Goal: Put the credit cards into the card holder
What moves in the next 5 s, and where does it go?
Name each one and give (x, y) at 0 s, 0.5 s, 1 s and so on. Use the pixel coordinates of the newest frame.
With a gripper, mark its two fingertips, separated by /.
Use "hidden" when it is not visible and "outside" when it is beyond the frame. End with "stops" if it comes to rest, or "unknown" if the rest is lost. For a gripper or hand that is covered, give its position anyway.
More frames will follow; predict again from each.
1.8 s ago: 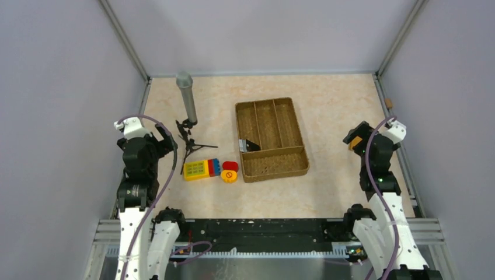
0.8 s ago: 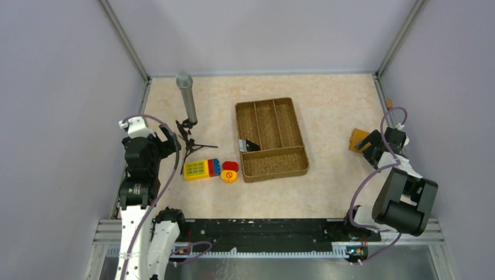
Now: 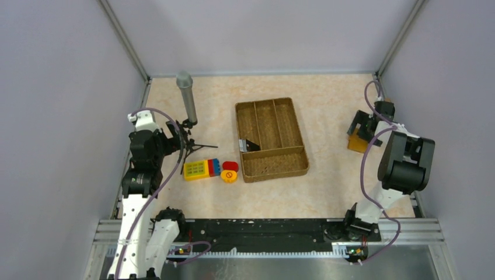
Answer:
orange card holder with blue sleeves: (359, 141) (357, 141) (334, 143) (292, 136) (263, 134) (254, 136) (252, 141) (257, 147) (261, 153) (264, 160) (264, 166)
robot's left gripper: (156, 140)/(179, 133) (158, 140)/(181, 133) (193, 140)/(214, 141) (238, 150)/(252, 153) (251, 149)/(267, 151) (251, 149)/(259, 149) (250, 154)/(251, 155) (250, 166)/(251, 166) (250, 167)/(251, 167) (250, 165)/(263, 173) (242, 162)/(260, 168)
robot's right gripper: (349, 134)/(367, 142) (348, 137)/(362, 141) (331, 137)/(340, 140) (286, 129)/(293, 130) (250, 136)/(257, 137) (243, 133)/(252, 134) (251, 133)/(265, 135) (246, 143)/(258, 146) (251, 147)/(256, 148) (265, 154)/(265, 154) (265, 158)/(275, 156)

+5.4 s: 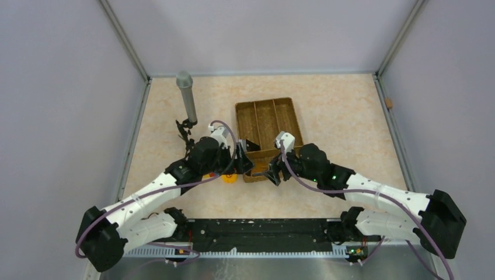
orange card holder with blue sleeves: (261, 170) (256, 169) (252, 166) (252, 160) (253, 153) (250, 153) (250, 151) (251, 159) (253, 173) (254, 182) (254, 182)
robot's left gripper: (237, 165)/(254, 165) (234, 171)/(250, 168) (234, 172)/(249, 168) (236, 167)/(249, 159) (238, 154)/(246, 141) (239, 154)/(244, 144) (245, 151)/(245, 150) (244, 159)/(244, 159) (249, 176)/(249, 176) (250, 180)/(250, 180) (250, 180)/(250, 180)
robot's right gripper: (262, 172)/(272, 159) (260, 182)/(265, 167) (257, 171)/(259, 166) (260, 153)/(260, 153) (251, 159)/(251, 158) (248, 157)/(249, 157) (247, 159)/(248, 159) (257, 159)/(266, 148) (256, 182)/(258, 178) (259, 186)/(261, 181) (260, 190)/(261, 186)

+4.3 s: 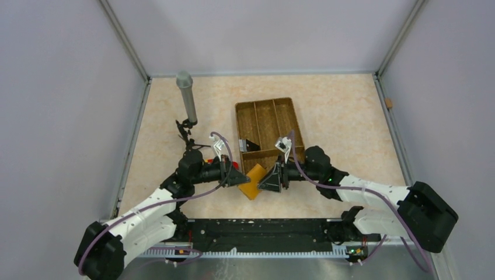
orange card holder with blue sleeves: (254, 182) (254, 182) (254, 183) (254, 186) (255, 192) (257, 198) stops
robot's left gripper: (250, 179)/(250, 179) (250, 180)/(250, 180) (251, 179)/(251, 180) (248, 182)/(248, 182) (249, 192)/(249, 192) (252, 199)/(252, 199) (250, 195)/(250, 195) (249, 196)/(249, 196) (244, 198)/(249, 195) (237, 196)/(252, 190) (243, 195)/(257, 191)
robot's right gripper: (257, 186)/(259, 181) (260, 188)/(262, 184) (258, 188)/(258, 187) (255, 195)/(255, 195) (261, 180)/(266, 174) (276, 195)/(284, 195) (263, 197)/(273, 197) (257, 196)/(265, 195) (265, 195)/(266, 195) (266, 185)/(267, 185) (263, 186)/(263, 186)

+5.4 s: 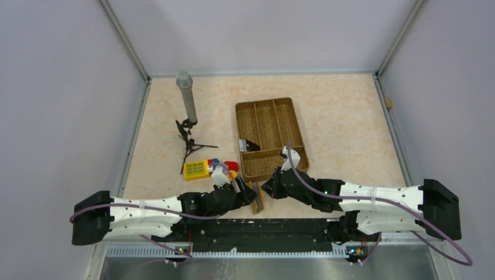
robot's left gripper: (242, 197)/(257, 193) (242, 197)/(257, 194) (240, 198)/(255, 194) (238, 200)/(246, 198) (237, 201)/(240, 200) stops
robot's right gripper: (262, 186)/(263, 186) (263, 186)/(263, 186) (273, 187)/(273, 187) (283, 190)/(284, 190) (284, 192)/(292, 192) (269, 187)/(275, 186) (265, 183)/(271, 182) (262, 191)/(268, 190) (271, 194)/(276, 194) (271, 196)/(276, 196) (265, 196)/(269, 197)

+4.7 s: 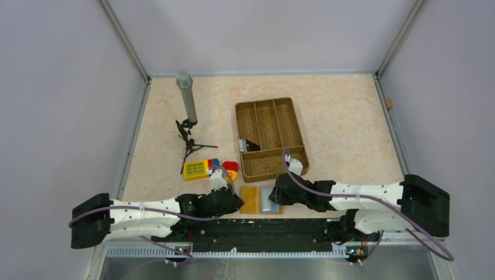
orange card holder with blue sleeves: (261, 200) (261, 200) (262, 200) (266, 200) (269, 200) (271, 200) (270, 199) (267, 199) (265, 198) (262, 198) (260, 198)
robot's left gripper: (241, 202)/(243, 202) (242, 202)/(243, 202) (242, 202)/(244, 202) (238, 197)/(244, 196) (232, 195)/(240, 194) (241, 193)/(257, 194) (250, 196)/(259, 197) (255, 198)/(256, 198) (252, 197)/(252, 197) (250, 198)/(250, 198) (248, 198)/(248, 198)
robot's right gripper: (270, 197)/(274, 197) (261, 197)/(265, 197) (251, 197)/(255, 196) (247, 192)/(254, 191) (250, 193)/(256, 192) (261, 186)/(271, 185) (274, 194)/(282, 195) (272, 198)/(278, 198) (270, 197)/(272, 197) (258, 196)/(262, 196) (250, 195)/(257, 194)

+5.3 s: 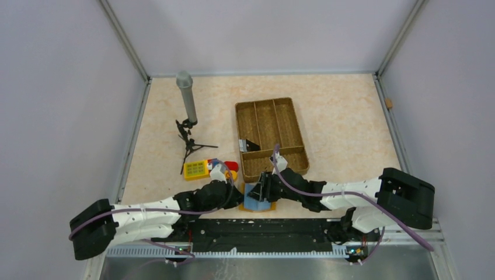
robot's left gripper: (244, 198)/(246, 197) (235, 194)/(246, 192) (237, 197)/(246, 195) (245, 198)/(245, 198) (246, 197)/(246, 197) (243, 198)/(250, 197) (230, 186)/(248, 186) (202, 159)/(223, 157) (193, 154)/(215, 154) stops
robot's right gripper: (247, 194)/(255, 193) (250, 196)/(257, 195) (249, 196)/(256, 196) (254, 197)/(261, 197) (265, 198)/(273, 198) (277, 189)/(290, 188) (276, 171)/(296, 166) (246, 160)/(266, 152) (234, 151)/(252, 145) (233, 151)/(249, 145) (233, 149)/(246, 144)

